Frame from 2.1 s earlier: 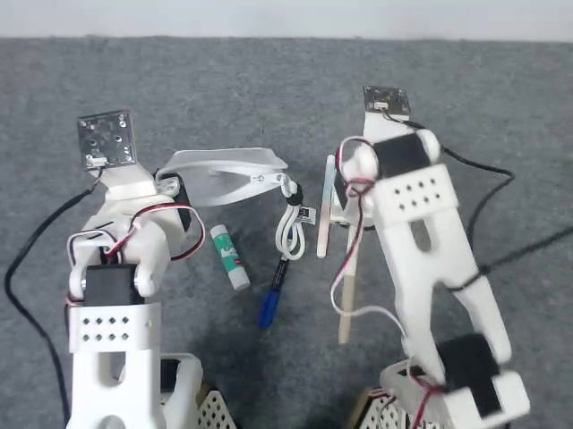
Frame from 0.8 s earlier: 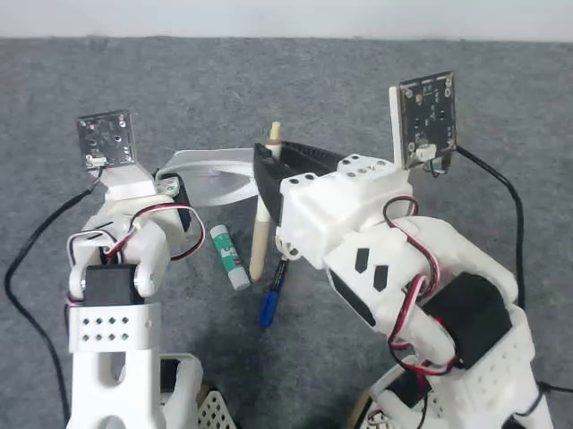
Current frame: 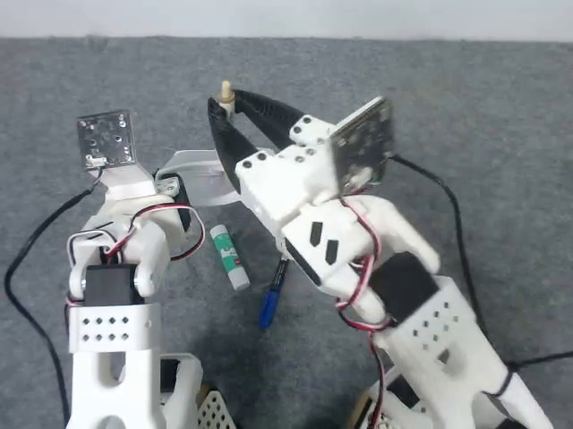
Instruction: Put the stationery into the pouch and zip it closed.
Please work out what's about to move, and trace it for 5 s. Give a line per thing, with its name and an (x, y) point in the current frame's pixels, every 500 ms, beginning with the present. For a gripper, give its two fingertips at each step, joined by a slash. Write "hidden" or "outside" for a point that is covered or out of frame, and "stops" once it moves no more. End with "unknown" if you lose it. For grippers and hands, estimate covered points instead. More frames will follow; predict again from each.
translucent zipper pouch: (222, 177) (222, 177) (222, 177) (222, 177) (221, 178) (221, 178) (214, 179) (209, 180) stops
beige pen: (227, 134) (226, 156) (227, 173) (225, 180) (224, 181) (224, 181) (217, 183) (211, 184) stops
coiled white cable: (292, 222) hidden hidden hidden (292, 222) (292, 222) (283, 225) (277, 227) stops
left gripper: (156, 175)/(162, 177) (157, 175)/(163, 177) (157, 176)/(163, 178) (157, 176)/(164, 178) (155, 176)/(162, 178) (155, 176)/(161, 178) (147, 177)/(153, 179) (141, 178)/(147, 180) stops
right gripper: (211, 98)/(234, 90) (212, 133)/(227, 123) (216, 164)/(229, 152) (219, 185)/(237, 160) (229, 195)/(251, 165) (252, 206)/(277, 174) (279, 203)/(309, 179) (300, 194)/(333, 179) (308, 185)/(340, 174) (309, 182)/(339, 172) (309, 179)/(339, 170)

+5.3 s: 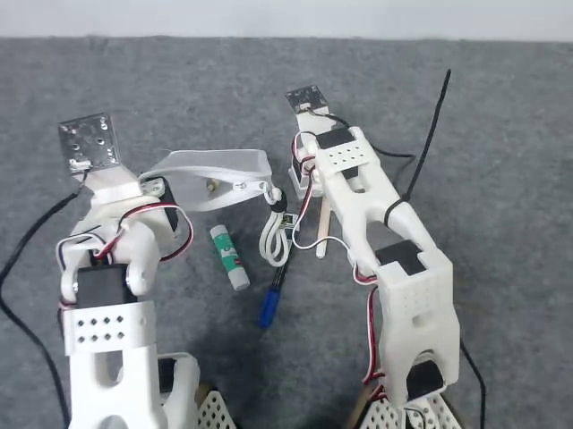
pastel blue and pink pen: (326, 206) (326, 206) (326, 206) (326, 206) (329, 208) (331, 226) (327, 235) (318, 226) (309, 202) (289, 195) (254, 188)
right gripper: (310, 177)/(338, 169) (312, 173)/(341, 166) (315, 172)/(343, 166) (320, 173)/(340, 169) (323, 173)/(334, 172) (317, 188)/(329, 185) (309, 196)/(320, 192) (303, 187)/(315, 184) (297, 167)/(312, 163) (277, 177)/(295, 167) (237, 181)/(260, 167)

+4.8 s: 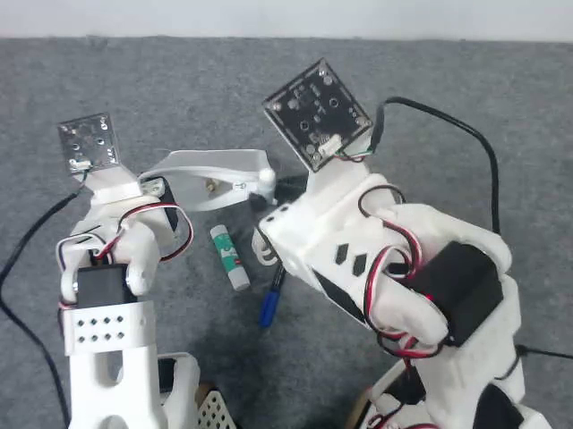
translucent zipper pouch: (209, 180) (209, 180) (209, 180) (206, 179) (198, 174) (199, 171) (189, 174) (181, 175) (173, 175) (168, 176) (168, 176)
pastel blue and pink pen: (267, 198) (235, 173) (210, 182) hidden hidden (202, 180) (192, 183) (183, 184) (174, 185) (168, 185) (168, 185)
blue marker: (280, 273) (280, 273) (280, 273) (280, 273) (280, 273) (280, 273) (280, 273) (280, 273) (280, 273) (281, 273) (293, 275)
coiled white cable: (270, 227) (270, 227) hidden hidden hidden hidden hidden hidden hidden (240, 223) (240, 223)
left gripper: (141, 178)/(147, 180) (141, 178)/(147, 180) (141, 178)/(148, 180) (142, 178)/(148, 180) (139, 178)/(146, 180) (139, 181)/(145, 183) (125, 184)/(132, 185) (116, 186)/(122, 186) (107, 188)/(113, 188) (101, 189)/(107, 189) (101, 189)/(107, 189)
right gripper: (252, 197)/(274, 181) (214, 159)/(239, 147) (202, 179)/(218, 169) (200, 190)/(213, 179) (205, 201)/(230, 172) (232, 214)/(267, 166) (244, 220)/(273, 177) (256, 226)/(285, 193) (268, 232)/(297, 208) (281, 234)/(307, 219) (289, 232)/(307, 226)

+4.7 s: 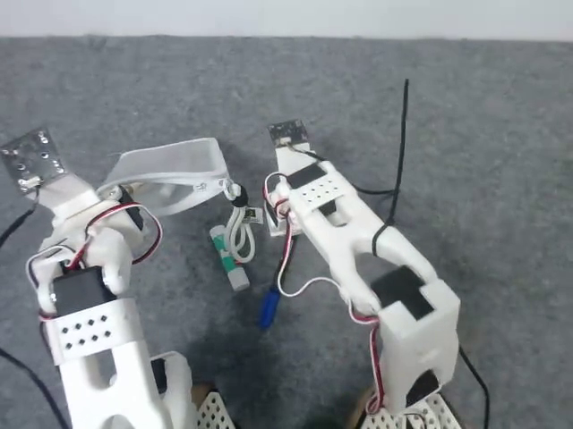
translucent zipper pouch: (168, 176) (168, 176) (168, 176) (183, 181) (196, 193) (195, 187) stops
pastel blue and pink pen: (168, 185) (168, 185) (168, 185) (184, 185) (200, 195) (203, 188) stops
blue marker: (281, 273) (301, 276) (304, 280) (307, 278) (308, 273) (314, 276) (291, 273) (267, 266) (242, 243) (226, 215) (234, 202)
coiled white cable: (240, 223) (240, 223) (240, 223) (244, 216) (264, 247) (269, 235) (269, 235) (269, 235) hidden (269, 235) (269, 235)
left gripper: (101, 189)/(107, 189) (101, 189)/(107, 189) (101, 189)/(107, 189) (116, 187)/(123, 189) (125, 187)/(132, 189) stops
right gripper: (286, 232)/(310, 221) (292, 232)/(304, 229) (295, 238)/(306, 235) (297, 233)/(309, 231) (298, 223)/(311, 221) (303, 217)/(316, 215) (274, 211)/(289, 206) (246, 202)/(263, 194) (222, 181)/(241, 172) (210, 153)/(231, 145) (222, 137)/(243, 131)

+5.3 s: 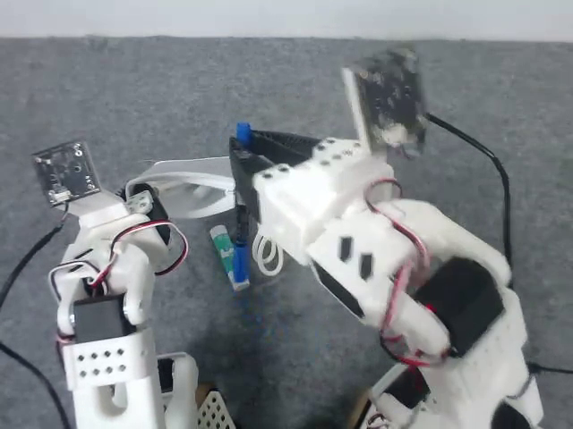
translucent zipper pouch: (195, 187) (195, 187) (195, 187) (195, 187) (195, 187) (195, 186) (191, 184) (168, 184) (146, 185) (124, 187) (107, 189)
pastel blue and pink pen: (203, 188) (203, 188) (203, 188) hidden hidden (182, 187) (176, 187) (153, 187) (132, 188) (112, 189) (97, 189)
blue marker: (242, 203) (236, 189) (225, 164) (211, 180) (208, 194) (206, 189) (201, 186) (178, 184) (156, 187) (136, 190) (119, 192)
coiled white cable: (269, 235) (269, 235) (269, 235) (269, 235) (269, 235) (269, 235) (267, 234) (245, 224) (225, 218) (207, 214) (192, 211)
left gripper: (124, 187)/(131, 189) (124, 187)/(131, 189) (124, 187)/(131, 189) (125, 187)/(131, 189) (126, 186)/(132, 188) (126, 186)/(132, 188) (120, 187)/(127, 188) (97, 192)/(103, 192) (76, 198)/(82, 198) (57, 205)/(64, 204) (42, 210)/(48, 208)
right gripper: (231, 138)/(252, 131) (239, 139)/(262, 133) (224, 132)/(246, 123) (204, 179)/(222, 169) (201, 211)/(212, 199) (199, 228)/(213, 199) (199, 240)/(210, 213) (213, 240)/(226, 215) (213, 248)/(230, 221) (209, 259)/(231, 230) (208, 267)/(233, 238)

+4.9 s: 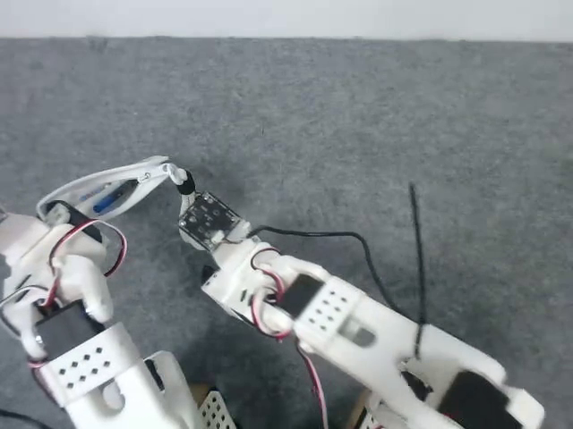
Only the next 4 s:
translucent zipper pouch: (107, 189) (107, 189) (107, 189) (107, 189) (107, 189) (107, 189) (132, 188) (163, 187) (195, 186)
blue marker: (119, 192) (119, 192) (119, 192) (119, 192) (119, 192) (119, 192) (140, 190) (165, 188) (191, 186)
green and white glue stick: hidden hidden hidden (230, 257) hidden hidden hidden hidden (300, 173)
coiled white cable: (192, 211) (192, 211) (191, 211) (187, 209) (193, 209) (194, 209) (222, 205) (257, 200) (293, 195)
left gripper: (42, 210)/(48, 208) (42, 210)/(48, 208) (42, 210)/(48, 208) (42, 210)/(48, 208) (42, 210)/(48, 208) (42, 210)/(48, 208) (67, 201)/(73, 200) (98, 190)/(104, 191) (129, 178)/(135, 181)
right gripper: (205, 268)/(231, 237) (212, 265)/(237, 239) (216, 265)/(240, 243) (219, 262)/(241, 246) (234, 260)/(252, 249) (231, 260)/(248, 250) (245, 235)/(263, 227) (266, 204)/(284, 198) (286, 172)/(305, 169)

